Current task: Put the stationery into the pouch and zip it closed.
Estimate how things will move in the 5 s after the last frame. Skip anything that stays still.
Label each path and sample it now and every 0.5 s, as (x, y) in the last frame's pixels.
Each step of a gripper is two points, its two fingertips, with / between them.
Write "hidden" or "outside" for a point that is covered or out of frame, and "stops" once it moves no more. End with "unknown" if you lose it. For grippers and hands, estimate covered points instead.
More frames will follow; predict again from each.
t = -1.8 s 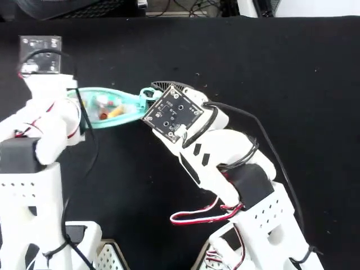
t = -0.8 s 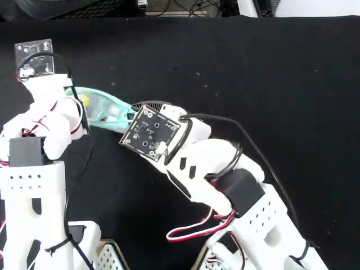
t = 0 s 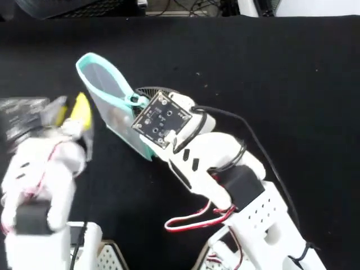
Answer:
teal mesh zipper pouch: (119, 107) (132, 105) (130, 105) (127, 104) (130, 101) (142, 97) (138, 98) (138, 99) (141, 99) (142, 99) (138, 99)
left gripper: (66, 97)/(82, 93) (101, 96)/(125, 97) (109, 101)/(133, 108) (117, 107)/(141, 119) (109, 104)/(135, 114) (99, 100)/(127, 107) (110, 113)/(141, 124) (121, 106)/(146, 122) (122, 100)/(144, 116) (122, 97)/(142, 111) (125, 95)/(138, 106)
right gripper: (133, 94)/(136, 90) (135, 93)/(138, 89) (137, 91)/(139, 87) (138, 88)/(140, 85) (141, 86)/(143, 82) stops

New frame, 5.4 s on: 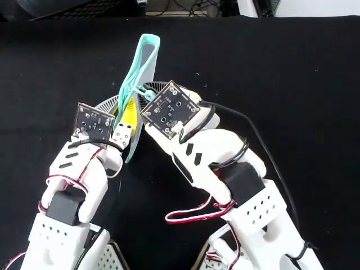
teal mesh zipper pouch: (136, 98) (133, 97) (131, 97) (129, 97) (128, 97) (128, 97) (130, 99) (138, 101) stops
left gripper: (126, 94)/(132, 96) (123, 94)/(128, 96) (119, 94)/(125, 95) (116, 94)/(122, 95) (115, 95)/(120, 96) (114, 96)/(119, 97) (118, 99)/(124, 102) (126, 102)/(131, 106) (126, 103)/(131, 106) (124, 104)/(129, 107) (123, 106)/(129, 108)
right gripper: (140, 87)/(143, 83) (136, 90)/(140, 86) (133, 94)/(137, 88) (129, 97)/(135, 89) (127, 98)/(137, 87) (124, 100)/(139, 84) (127, 100)/(138, 84) (131, 100)/(142, 83) (130, 102)/(140, 85) (129, 104)/(139, 89) (128, 106)/(138, 94)

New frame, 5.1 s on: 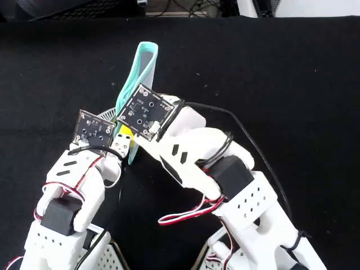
right gripper: (128, 107)/(138, 94) (150, 93)/(158, 82) (141, 98)/(151, 85) (137, 101)/(146, 88) (140, 94)/(149, 81) (143, 90)/(151, 78) (140, 99)/(151, 85) (129, 102)/(138, 89) (134, 98)/(144, 85) (129, 103)/(140, 89) (128, 107)/(139, 92)

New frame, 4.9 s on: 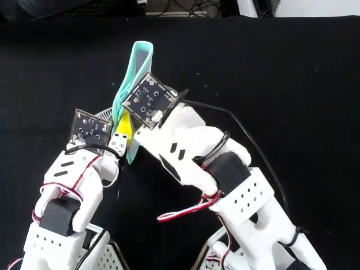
teal mesh zipper pouch: (132, 101) (132, 101) (132, 101) (132, 101) (132, 101) (132, 101) (138, 101) (144, 101) (144, 101) (144, 101) (141, 101)
left gripper: (119, 106)/(125, 108) (119, 106)/(125, 108) (119, 106)/(125, 108) (119, 106)/(125, 108) (119, 106)/(125, 108) (119, 106)/(125, 108) (126, 108)/(132, 110) (133, 110)/(139, 113) (133, 110)/(139, 113) (133, 110)/(139, 113) (129, 109)/(135, 111)
right gripper: (129, 107)/(139, 93) (127, 106)/(138, 88) (125, 106)/(137, 84) (125, 106)/(138, 84) (127, 107)/(138, 86) (127, 107)/(136, 90) (150, 84)/(158, 74) (174, 62)/(180, 58) (159, 94)/(169, 85) (133, 116)/(146, 97) (139, 101)/(148, 88)

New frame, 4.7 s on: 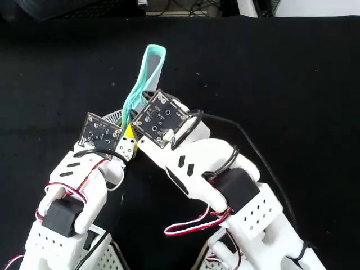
right gripper: (130, 109)/(142, 92) (145, 96)/(152, 86) (145, 96)/(156, 80) (141, 99)/(153, 82) (137, 102)/(149, 84) (139, 99)/(147, 87) (145, 93)/(148, 89) (148, 82)/(151, 78) (153, 59)/(156, 55) (165, 36)/(168, 32) (166, 29)/(170, 25)

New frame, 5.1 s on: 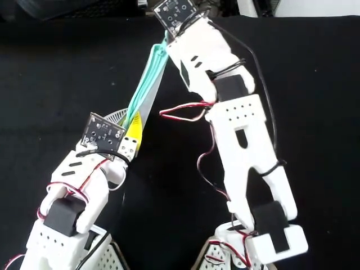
teal mesh zipper pouch: (144, 100) (143, 100) (142, 100) (145, 97) (124, 94) (108, 101) (96, 111) (91, 117) (120, 103) (142, 106) (156, 135)
left gripper: (132, 108)/(138, 111) (131, 109)/(137, 112) (131, 109)/(137, 112) (133, 106)/(139, 109) (105, 96)/(111, 98) (104, 94)/(111, 96) (113, 95)/(120, 97) (126, 93)/(132, 96) (154, 85)/(160, 87) (164, 85)/(172, 87) (147, 98)/(158, 100)
right gripper: (166, 29)/(169, 25) (164, 49)/(172, 37) (155, 69)/(164, 55) (195, 103)/(202, 98) (205, 121)/(210, 119) (213, 122)/(218, 120) (223, 120)/(227, 119) (231, 119)/(235, 118) stops

